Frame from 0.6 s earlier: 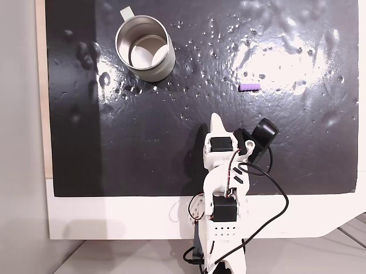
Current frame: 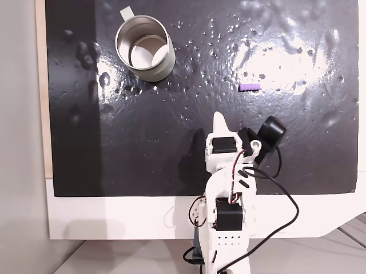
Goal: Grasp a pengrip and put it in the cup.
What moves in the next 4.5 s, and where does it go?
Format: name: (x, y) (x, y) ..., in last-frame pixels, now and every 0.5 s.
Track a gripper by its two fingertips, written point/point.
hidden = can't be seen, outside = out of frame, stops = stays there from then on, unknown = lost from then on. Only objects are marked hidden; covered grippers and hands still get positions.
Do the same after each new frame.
purple pen grip: (249, 87) (249, 87) (249, 87) (249, 87) (249, 88) (250, 94) hidden (281, 77) hidden hidden
gripper: (222, 115)/(222, 115) (242, 98)/(244, 78) (253, 97)/(257, 69) (252, 104)/(254, 79) (250, 102)/(252, 78) (251, 99)/(251, 95) (262, 87)/(262, 86) (283, 79)/(283, 77) (227, 62)/(227, 60) (174, 40)/(173, 38)

